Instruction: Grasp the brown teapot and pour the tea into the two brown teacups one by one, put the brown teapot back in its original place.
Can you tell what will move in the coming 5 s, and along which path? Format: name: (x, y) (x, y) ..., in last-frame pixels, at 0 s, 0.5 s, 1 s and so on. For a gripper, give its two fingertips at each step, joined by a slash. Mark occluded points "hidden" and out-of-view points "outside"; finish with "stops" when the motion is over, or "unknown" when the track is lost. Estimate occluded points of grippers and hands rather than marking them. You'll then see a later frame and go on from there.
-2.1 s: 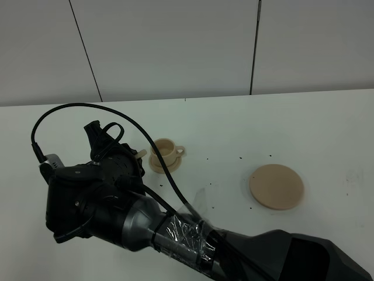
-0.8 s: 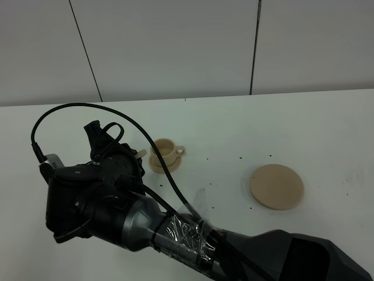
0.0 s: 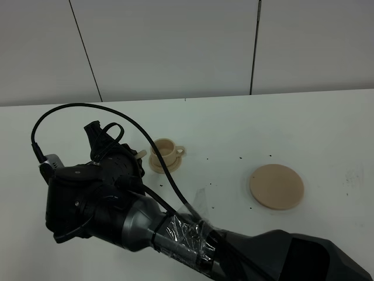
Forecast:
brown teapot: (111, 180) (110, 181) (109, 183) (107, 186) (105, 196) (100, 200) (105, 185) (110, 176) (120, 168) (154, 145) (177, 130)
black gripper: (139, 181)/(133, 170) (139, 184)/(133, 172) (138, 187)/(133, 175) (140, 196)/(134, 183) (146, 213)/(139, 198) (146, 213)/(140, 200) (144, 205)/(141, 191) (144, 200)/(142, 186) (153, 191)/(152, 177) (183, 166)/(183, 153) (202, 151)/(203, 139)

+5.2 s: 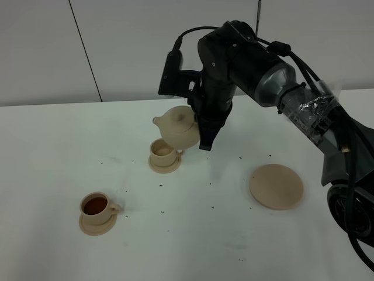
brown teapot: (181, 128) (183, 129) (183, 135) (181, 132) (180, 123) (181, 119) (179, 120) (178, 122) (179, 123) (179, 126) (179, 128)
black gripper: (205, 149)/(206, 137) (208, 149)/(209, 137) (210, 154)/(210, 142) (207, 154)/(207, 141) (207, 149)/(206, 136) (208, 144)/(206, 131) (207, 141)/(205, 128) (207, 138)/(204, 126) (207, 137)/(204, 125) stops

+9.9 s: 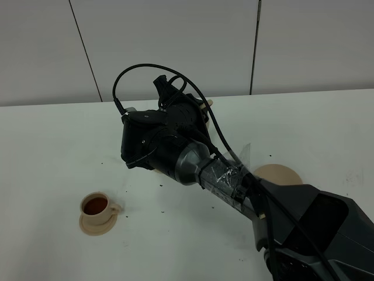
brown teapot: (178, 131) (178, 131) (178, 131) (178, 131) (178, 130) (178, 130) (178, 130) (178, 130) (177, 130) (175, 131) (165, 136)
black gripper: (206, 132)/(202, 121) (206, 133)/(202, 121) (206, 133)/(202, 121) (206, 132)/(202, 121) (206, 131)/(202, 119) (206, 131)/(202, 119) (206, 131)/(202, 119) (206, 131)/(201, 120) (205, 133)/(200, 121) (203, 136)/(198, 124) (195, 149)/(191, 136)

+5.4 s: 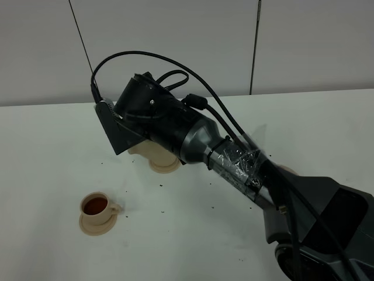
brown teapot: (157, 141) (136, 143) (130, 140) (169, 139) (241, 148) (258, 152) (268, 159) (276, 166) (273, 166) (274, 172) (278, 174)
black gripper: (188, 161)/(184, 148) (171, 165)/(168, 151) (163, 166)/(161, 153) (198, 164)/(198, 151) (265, 166)/(268, 154) (282, 173)/(285, 161) (292, 186)/(295, 173) (298, 200)/(301, 187) (293, 203)/(298, 189) (294, 209)/(299, 195) (298, 211)/(303, 197)

